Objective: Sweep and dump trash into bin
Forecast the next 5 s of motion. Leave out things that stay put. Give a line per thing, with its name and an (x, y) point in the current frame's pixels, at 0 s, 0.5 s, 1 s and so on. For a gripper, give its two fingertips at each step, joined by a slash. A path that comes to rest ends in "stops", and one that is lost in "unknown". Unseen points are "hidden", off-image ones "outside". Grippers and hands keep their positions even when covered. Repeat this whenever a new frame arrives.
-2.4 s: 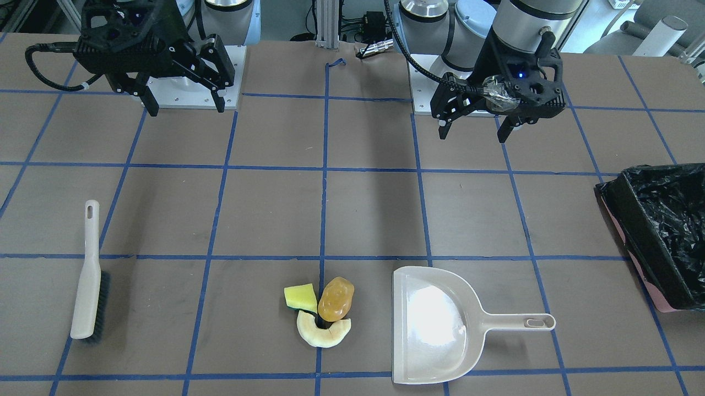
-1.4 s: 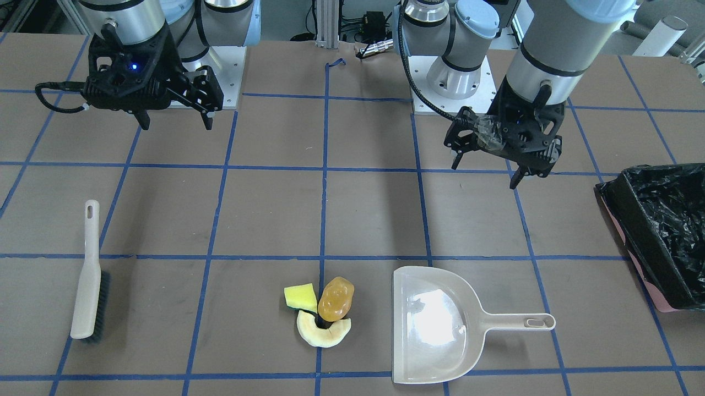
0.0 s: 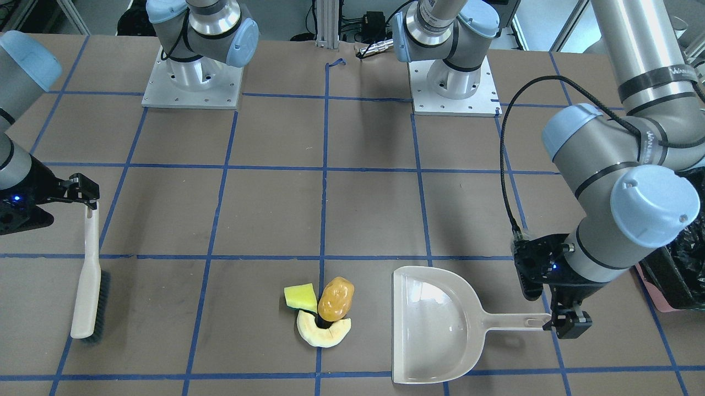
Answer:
white hand brush: (88, 282) (88, 282) (88, 282) (87, 283) (86, 285) (89, 287) (144, 280) (199, 272) (228, 263) (248, 262) (267, 266)
robot's left gripper: (546, 325)/(531, 276) (537, 341)/(528, 293) (541, 342)/(531, 296) (534, 343)/(524, 298) (530, 342)/(520, 300) (522, 335)/(516, 310) (519, 325)/(518, 321) (520, 329)/(517, 317) (522, 344)/(512, 301) (517, 342)/(507, 301) (513, 329)/(508, 313)
robot's right gripper: (94, 207)/(45, 216) (108, 217)/(63, 227) (113, 217)/(72, 227) (113, 217)/(76, 226) (99, 220)/(87, 223) (107, 224)/(93, 225) (171, 219)/(158, 218) (233, 207)/(221, 204) (267, 199)/(256, 195) (289, 199)/(279, 194) (309, 209)/(298, 204)

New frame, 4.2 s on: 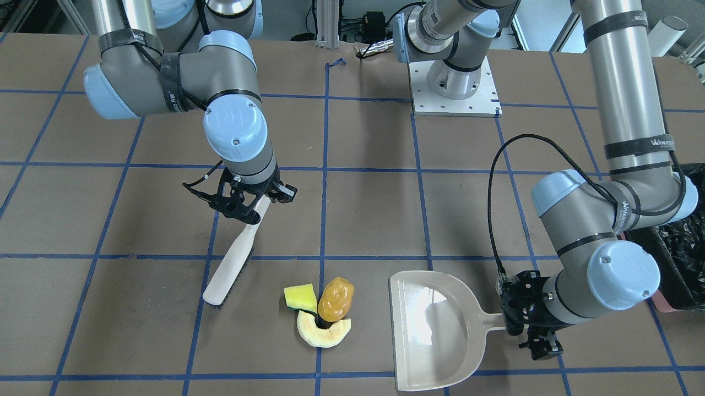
white hand brush: (236, 260) (254, 264) (272, 268) (288, 274) (303, 282) (323, 283) (343, 283) (362, 281) (376, 275) (385, 273) (356, 303)
yellow sponge piece: (301, 297) (301, 297) (301, 297) (308, 304) (317, 312) (336, 319) (357, 326) (377, 329) (395, 321) (411, 315) (411, 315)
brown potato: (336, 298) (336, 298) (336, 298) (341, 300) (347, 302) (363, 307) (381, 311) (401, 313) (423, 307) (442, 301) (442, 301)
pale curved melon slice: (323, 333) (323, 333) (323, 333) (327, 340) (333, 347) (339, 355) (344, 363) stops
robot's left gripper: (521, 344)/(510, 300) (515, 337)/(507, 306) (513, 329)/(508, 314) (512, 329)/(508, 314) (506, 329)/(502, 313) stops
robot's right gripper: (274, 199)/(263, 194) (298, 201)/(288, 197) (311, 210)/(300, 205) (316, 211)/(306, 206) (332, 222)/(321, 218) (355, 220)/(344, 217) (367, 224)/(356, 221) (382, 214)/(370, 213) (405, 199)/(393, 199) (387, 201)/(376, 201) (338, 218)/(325, 218)

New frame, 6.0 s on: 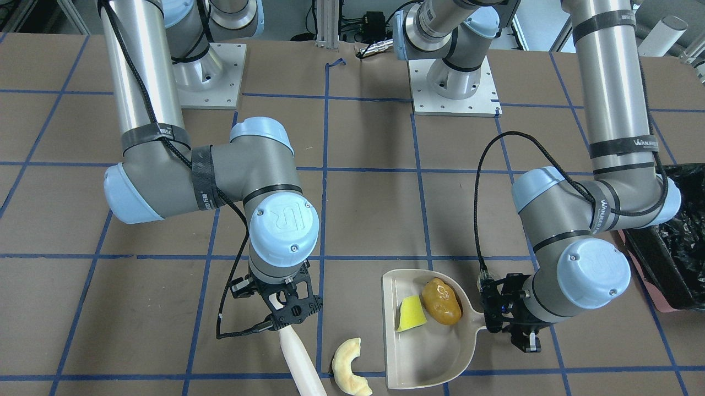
white hand brush: (300, 361) (322, 348) (345, 335) (362, 327) (376, 323) (388, 319) (337, 321) (286, 323) (236, 324) (132, 299) (98, 292)
white dustpan: (438, 328) (438, 328) (438, 328) (438, 328) (438, 328) (437, 328) (438, 327) (439, 327) (439, 327) (455, 326) (508, 293)
yellow sponge piece: (411, 315) (412, 314) (414, 313) (414, 310) (413, 304) (412, 299) (412, 299) (413, 299) (413, 299) (430, 297) (482, 266)
brown potato: (442, 301) (442, 301) (442, 301) (442, 301) (442, 301) (442, 301) (442, 301) (442, 301) (443, 301) (461, 300) (512, 270)
pale curved melon slice: (348, 367) (362, 356) (375, 345) (387, 338) (397, 335) (406, 333) (404, 332) (401, 331) (398, 330) (417, 330) (468, 296)
robot's left gripper: (504, 330)/(501, 314) (504, 329)/(500, 313) (503, 329)/(500, 313) (503, 329)/(500, 313) (503, 329)/(499, 313) (502, 329)/(499, 313) (502, 329)/(498, 313) (503, 329)/(500, 313) (505, 329)/(501, 313) (523, 327)/(519, 311) (568, 304)/(564, 288)
robot's right gripper: (274, 282)/(262, 287) (281, 301)/(269, 307) (309, 279)/(298, 285) (343, 259)/(332, 263) (376, 246)/(364, 247) (388, 244)/(376, 245) (369, 245)/(357, 246) (323, 249)/(310, 249) (239, 239)/(225, 238) (154, 227)/(141, 226) (105, 220)/(92, 220)

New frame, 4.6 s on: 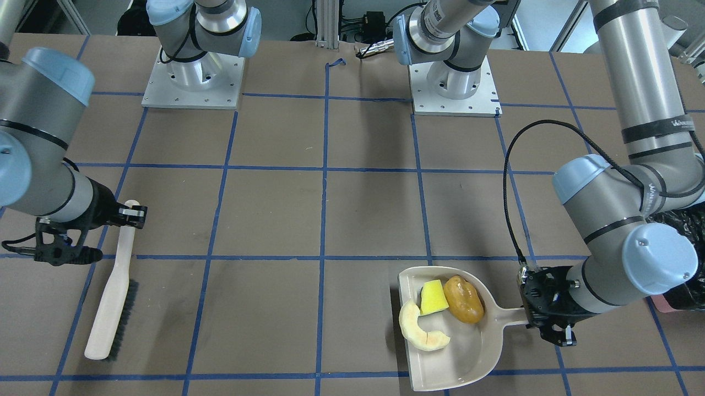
white hand brush: (116, 295) (95, 291) (76, 288) (80, 289) (79, 289) (82, 286) (84, 281) stops
white dustpan: (457, 326) (517, 288) (579, 249) (660, 206) (699, 201) (704, 207) (704, 209) (704, 209) (704, 209) (696, 218) (687, 228)
yellow sponge piece: (433, 297) (490, 261) (549, 224) (627, 183) (684, 179) hidden hidden hidden (693, 222) hidden hidden
brown potato: (464, 299) (521, 265) (580, 230) (659, 188) hidden hidden hidden hidden (653, 199) hidden hidden
pale curved melon slice: (420, 330) (477, 290) (536, 249) (616, 205) (672, 200) (697, 204) (703, 206) (686, 211) (657, 219) hidden hidden
robot's left gripper: (528, 325)/(523, 309) (577, 299)/(573, 283) (653, 262)/(649, 246) outside outside outside outside outside outside outside outside
robot's right gripper: (144, 225)/(130, 224) (101, 221)/(88, 221) (99, 225)/(86, 225) (102, 226)/(89, 226) (102, 226)/(89, 227) (101, 226)/(88, 226) (107, 226)/(80, 226) (97, 225)/(64, 225) (54, 182)/(5, 181) (100, 144)/(38, 138) (193, 138)/(132, 131)

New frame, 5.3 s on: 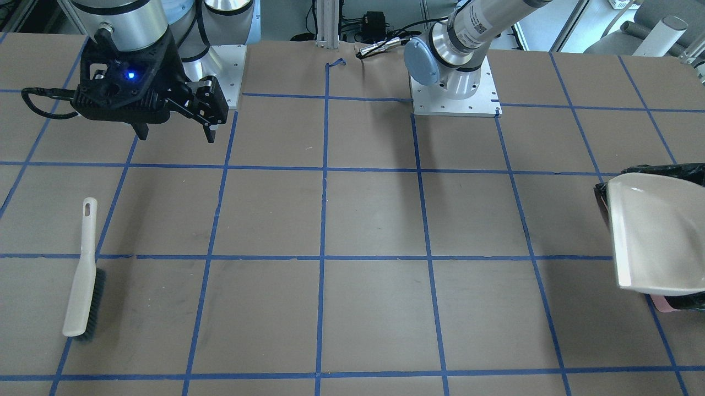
white dustpan: (682, 233) (562, 290) (517, 305) (482, 316) (451, 325) (452, 321) (454, 317) stops
robot's left gripper: outside (643, 308)/(640, 290) (554, 341)/(551, 324) (521, 342)/(520, 325) (517, 333)/(515, 316) (520, 329)/(518, 312) (521, 322)/(519, 306) (523, 323)/(520, 307) (526, 327)/(523, 304) (524, 304)/(518, 278) (518, 259)/(504, 229)
robot's right gripper: (210, 140)/(149, 137) (213, 141)/(152, 143) (216, 147)/(155, 149) (216, 144)/(155, 146) (216, 144)/(155, 145) (215, 144)/(154, 145) (215, 142)/(154, 143) (209, 143)/(149, 143) (198, 144)/(138, 143) (199, 148)/(138, 148) (201, 146)/(139, 150)

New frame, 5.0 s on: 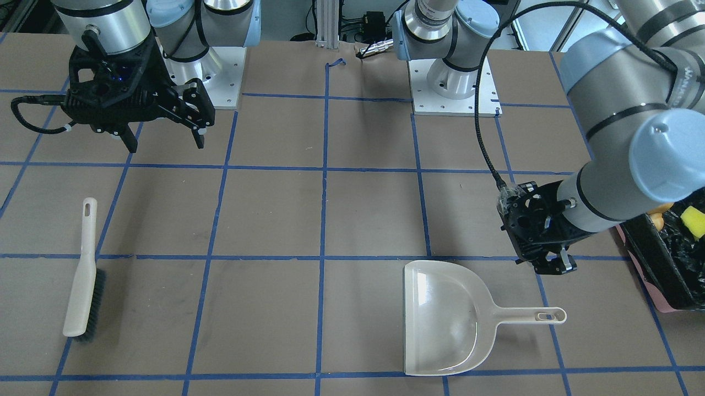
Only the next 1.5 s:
robot's left gripper: (518, 260)/(504, 230) (505, 227)/(474, 202) (501, 200)/(454, 186) (513, 198)/(453, 187)

